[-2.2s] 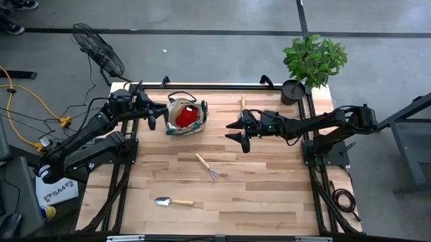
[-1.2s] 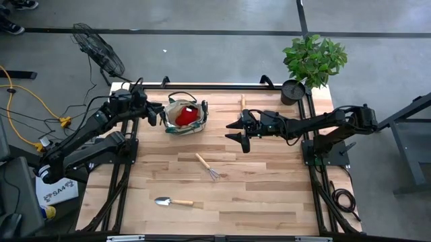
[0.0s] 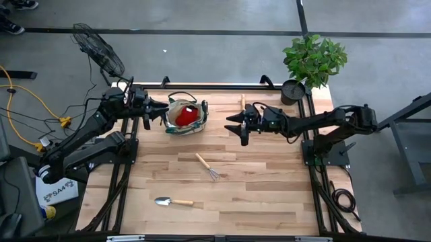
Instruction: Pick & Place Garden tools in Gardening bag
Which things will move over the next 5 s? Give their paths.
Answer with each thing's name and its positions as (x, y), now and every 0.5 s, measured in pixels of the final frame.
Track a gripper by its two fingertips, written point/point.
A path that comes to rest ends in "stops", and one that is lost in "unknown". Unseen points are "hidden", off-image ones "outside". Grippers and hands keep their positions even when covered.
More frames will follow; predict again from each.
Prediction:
robot's right gripper: (224, 126)/(226, 119) (226, 118)/(230, 113) (240, 107)/(247, 106) (242, 103)/(249, 102) (237, 104)/(244, 103) (240, 101)/(248, 100) (240, 98)/(247, 97) (240, 99)/(247, 98) (238, 100)/(245, 100) (239, 102)/(245, 101) (241, 103)/(243, 102)

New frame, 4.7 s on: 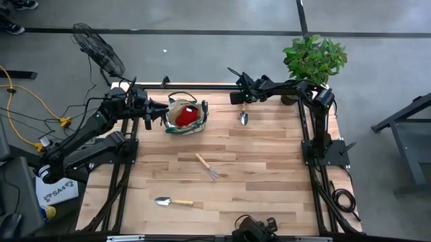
narrow trowel with wooden handle: (244, 110) (246, 110) (236, 118) (222, 127) (206, 134) (193, 140) (191, 143) (190, 137) (188, 130) stops
robot's left gripper: (168, 106)/(169, 110) (168, 107)/(169, 110) (168, 108)/(169, 111) (168, 108)/(169, 111) (168, 107)/(169, 110) (168, 107)/(169, 110) (168, 107)/(169, 110) (169, 110)/(169, 113) (174, 122)/(173, 126) (185, 124)/(185, 130) (188, 123)/(187, 135)
robot's right gripper: (240, 102)/(244, 102) (240, 104)/(242, 103) (228, 108)/(230, 106) (213, 114)/(215, 112) (197, 129)/(198, 127) (185, 139)/(186, 136) (185, 144)/(185, 140) (184, 135)/(184, 132) (181, 125)/(182, 122) stops

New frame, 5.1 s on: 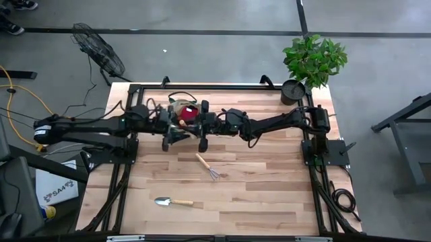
narrow trowel with wooden handle: (188, 130) (188, 130) (188, 129) (188, 129) (188, 126) (185, 123) (178, 127) (179, 133) (181, 138) stops
robot's left gripper: (191, 124)/(190, 136) (195, 125)/(194, 136) (193, 126)/(192, 133) (192, 128)/(192, 131) (192, 125)/(192, 128) (191, 121)/(192, 123) (184, 124)/(185, 126) (178, 129)/(179, 131) (183, 132)/(186, 134) (184, 134)/(187, 136) (187, 136)/(190, 138)
robot's right gripper: (181, 125)/(181, 122) (181, 126)/(181, 123) (181, 125)/(181, 122) (181, 125)/(181, 122) (182, 125)/(183, 117) (193, 114)/(197, 106) (201, 107)/(206, 100) (203, 107)/(208, 100) (212, 100)/(219, 95) (218, 96)/(225, 91) (218, 96)/(225, 91)

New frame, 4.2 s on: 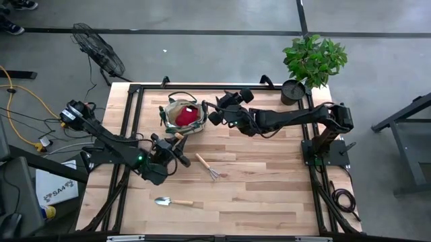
narrow trowel with wooden handle: (182, 140) (182, 138) (181, 137) (181, 134) (182, 127) (182, 125) stops
robot's left gripper: (184, 133)/(187, 135) (184, 134)/(187, 136) (187, 135)/(190, 136) (185, 129)/(187, 130) (182, 121)/(185, 123) (183, 119)/(186, 120) (181, 117)/(184, 118) (182, 117)/(185, 118) (183, 118)/(186, 118) (182, 119)/(185, 120) (179, 118)/(185, 119)

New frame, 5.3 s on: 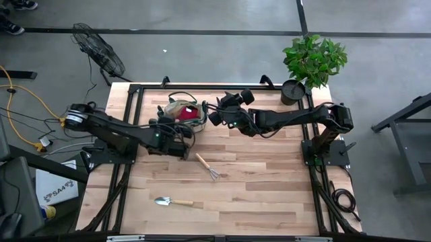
robot's left gripper: (174, 115)/(183, 117) (169, 108)/(179, 110) (169, 111)/(178, 114) (171, 114)/(178, 116) (169, 110)/(176, 112) (171, 116)/(173, 118) (179, 135)/(179, 135) (183, 133)/(183, 133) (185, 129)/(185, 129) (183, 124)/(183, 124) (183, 125)/(183, 125)

